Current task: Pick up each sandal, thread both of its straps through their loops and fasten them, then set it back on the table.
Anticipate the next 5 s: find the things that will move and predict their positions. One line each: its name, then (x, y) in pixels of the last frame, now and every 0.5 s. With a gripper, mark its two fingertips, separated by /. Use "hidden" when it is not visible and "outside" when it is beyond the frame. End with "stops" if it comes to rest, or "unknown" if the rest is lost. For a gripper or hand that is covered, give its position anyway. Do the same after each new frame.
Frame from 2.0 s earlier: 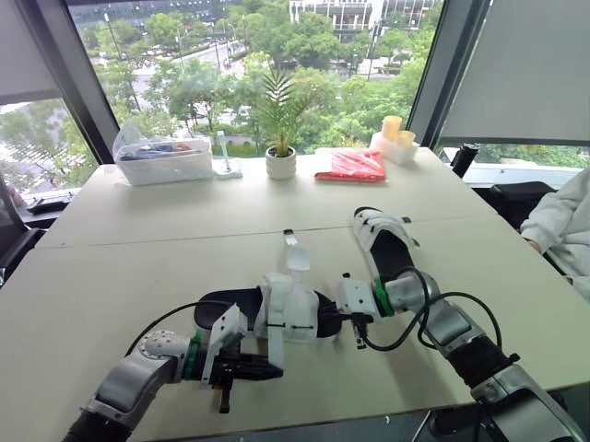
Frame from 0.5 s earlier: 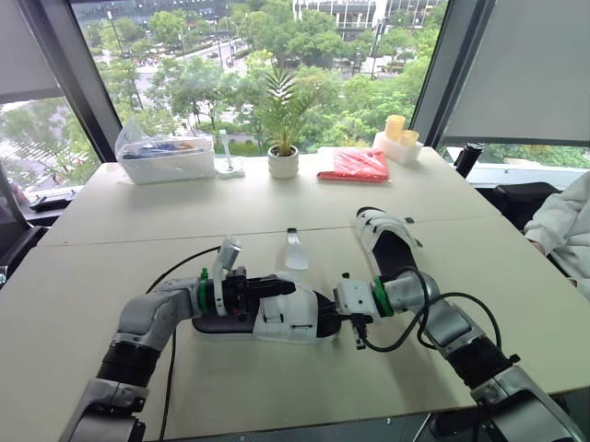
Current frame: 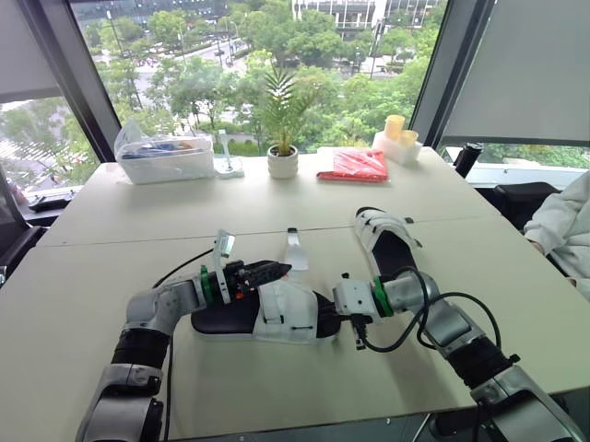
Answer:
left gripper: (290, 265)/(292, 268) (263, 251)/(260, 255) (274, 257)/(275, 260) (291, 240)/(293, 241) (300, 229)/(301, 231) (294, 235)/(296, 237) (289, 252)/(290, 254) (284, 267)/(286, 271) (276, 271)/(280, 282) (256, 268)/(269, 286) (259, 260)/(272, 267)

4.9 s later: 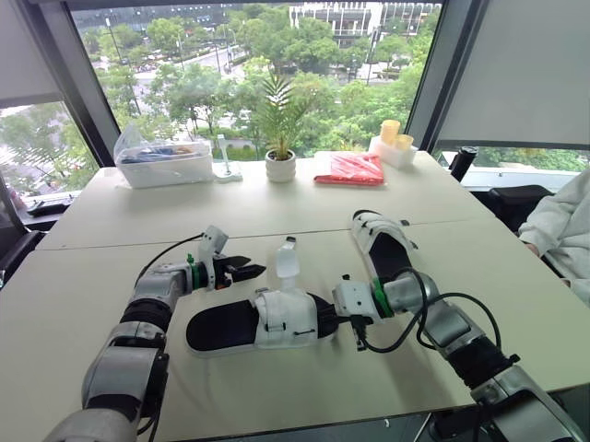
left gripper: (252, 260)/(266, 268) (288, 261)/(293, 262) (307, 250)/(313, 250) (302, 227)/(306, 225) (299, 214)/(302, 212) (308, 297)/(309, 309) (305, 322)/(295, 357) (291, 332)/(276, 390) (278, 358)/(278, 400) (301, 363)/(306, 367) (305, 306)/(308, 307)

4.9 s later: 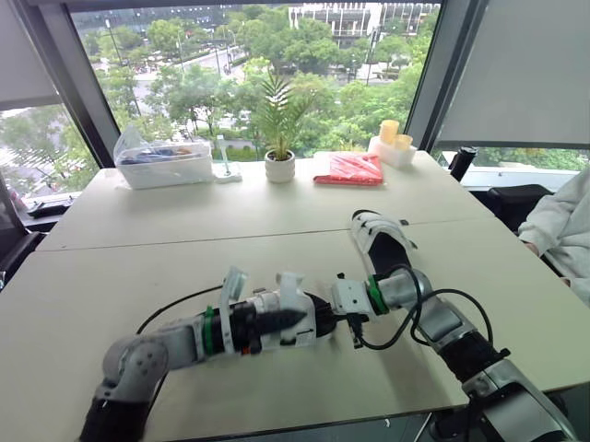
left gripper: (304, 313)/(307, 315) (310, 275)/(313, 274) (310, 297)/(313, 297) (308, 298)/(310, 300) (299, 284)/(302, 285) (302, 279)/(305, 280) (301, 291)/(304, 291) (300, 284)/(303, 284) (299, 286)/(301, 286) (298, 291)/(301, 292) (294, 296)/(297, 299)

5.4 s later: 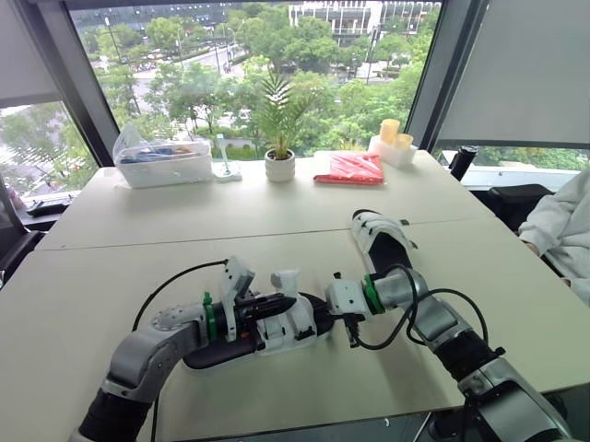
white and black strap sandal: (262, 329) (262, 329) (262, 328) (263, 325) (264, 323) (268, 317) stops
left gripper: (294, 296)/(297, 300) (296, 301)/(299, 305) (302, 317)/(307, 326) (293, 328)/(300, 353) (284, 339)/(294, 380) (279, 341)/(292, 384) (282, 341)/(295, 382) (287, 343)/(297, 378) (292, 341)/(298, 362) (298, 338)/(299, 346) (306, 298)/(309, 303)

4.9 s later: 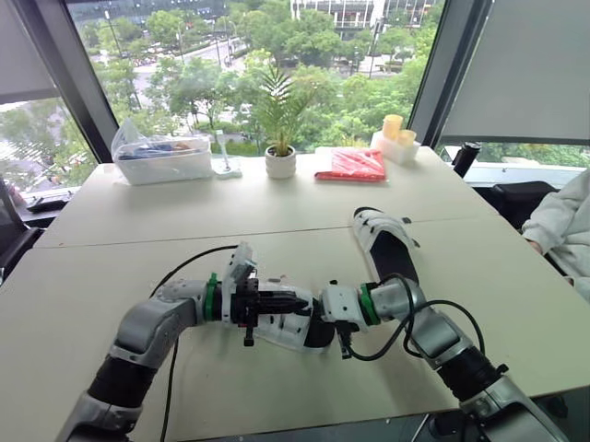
left gripper: (306, 299)/(309, 304) (308, 292)/(310, 298) (306, 289)/(312, 303) (302, 272)/(312, 291) (298, 254)/(312, 279) (301, 252)/(311, 269) (305, 250)/(310, 259) (307, 250)/(309, 254) (304, 260)/(306, 269) (300, 255)/(305, 281) (282, 247)/(289, 276)

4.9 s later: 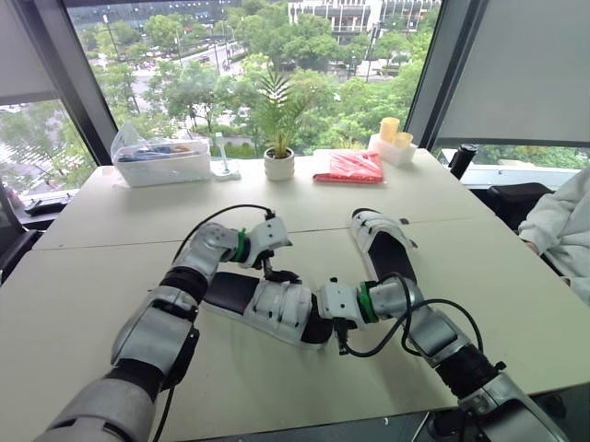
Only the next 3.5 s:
white and black strap sandal: (267, 308) (270, 308) (273, 307) (277, 304) (276, 270) (259, 224) (239, 234) (236, 241)
left gripper: (293, 245)/(300, 277) (240, 255)/(248, 270) (265, 276)/(270, 285) (285, 289)/(292, 290) (295, 259)/(301, 253) (274, 202)/(277, 192) (248, 208)/(249, 195) (246, 214)/(249, 197)
right gripper: (305, 320)/(305, 325) (311, 326)/(311, 331) (341, 298)/(342, 302) (343, 298)/(343, 302) (342, 297)/(342, 301) (335, 297)/(335, 300) (329, 298)/(329, 302) (328, 297)/(328, 302)

